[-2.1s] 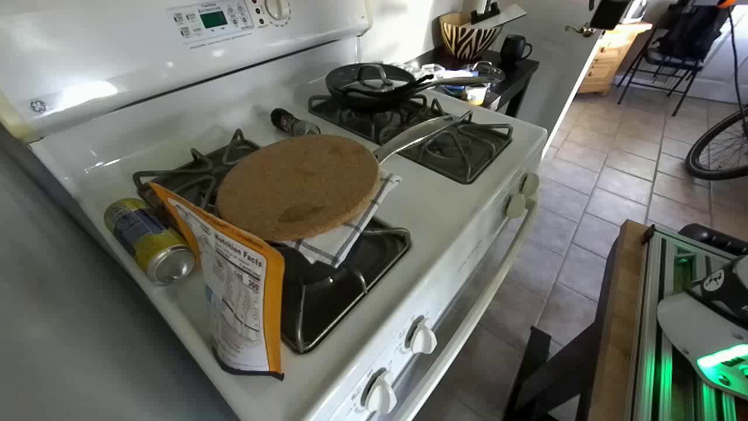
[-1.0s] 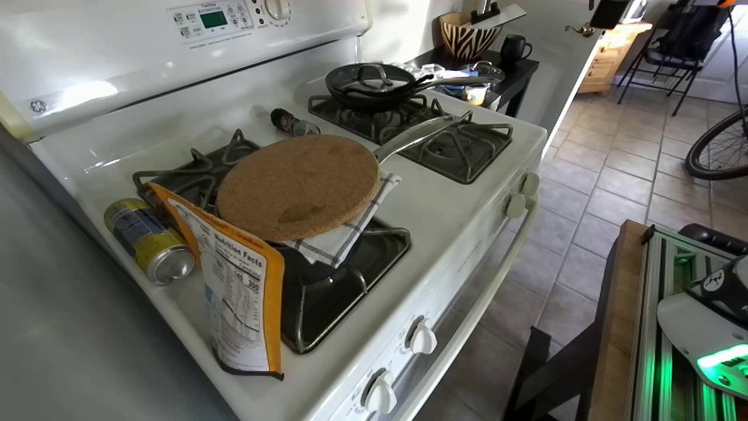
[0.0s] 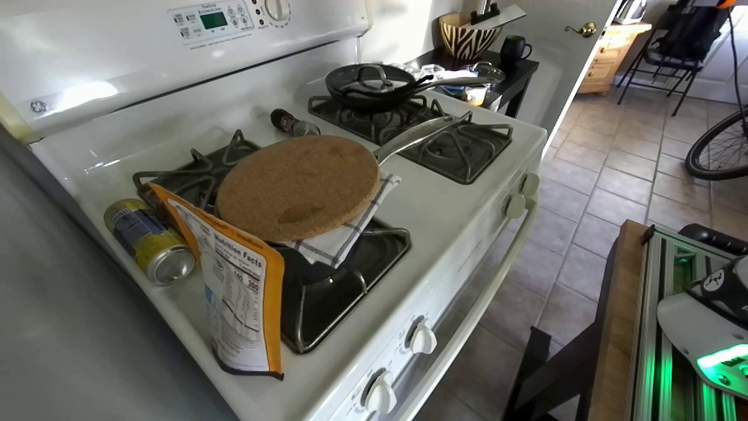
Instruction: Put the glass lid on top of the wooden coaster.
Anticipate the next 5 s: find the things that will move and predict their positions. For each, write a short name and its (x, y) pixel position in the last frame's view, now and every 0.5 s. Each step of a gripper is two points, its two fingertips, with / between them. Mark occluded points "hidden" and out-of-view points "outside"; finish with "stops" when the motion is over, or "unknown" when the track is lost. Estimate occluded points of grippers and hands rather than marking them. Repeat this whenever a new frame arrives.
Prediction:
gripper: outside outside outside (426, 3)/outside (411, 42)/(389, 36) (417, 45)/(394, 44) (404, 60)/(383, 61) (390, 73)/(375, 75) (383, 78)/(372, 80) (377, 78)/(374, 79) (376, 61)/(373, 62)

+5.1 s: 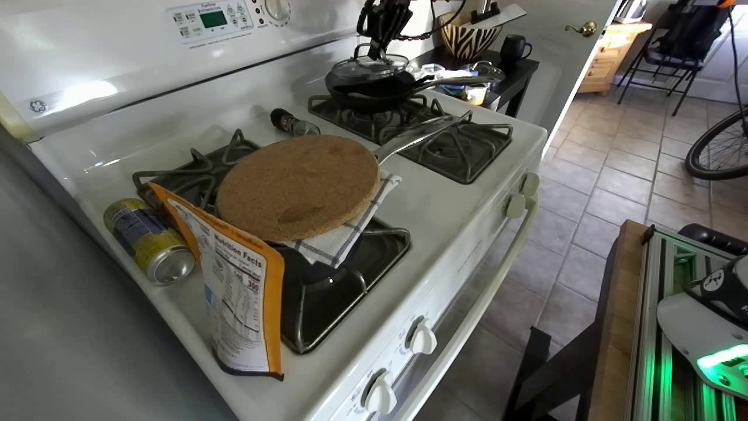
glass lid: (369, 67) (355, 69) (341, 71) (329, 74) (337, 92) (339, 113) (341, 135) (328, 146) (311, 155) (309, 166) (312, 177)
gripper: (376, 58)/(373, 59) (375, 47)/(372, 49) (359, 47)/(358, 50) (336, 59)/(337, 62) (343, 71)/(348, 74) (352, 93)/(359, 96) (350, 110)/(358, 114) (340, 118)/(348, 120) (318, 126)/(326, 128) (315, 140)/(323, 142) (309, 136)/(333, 143)

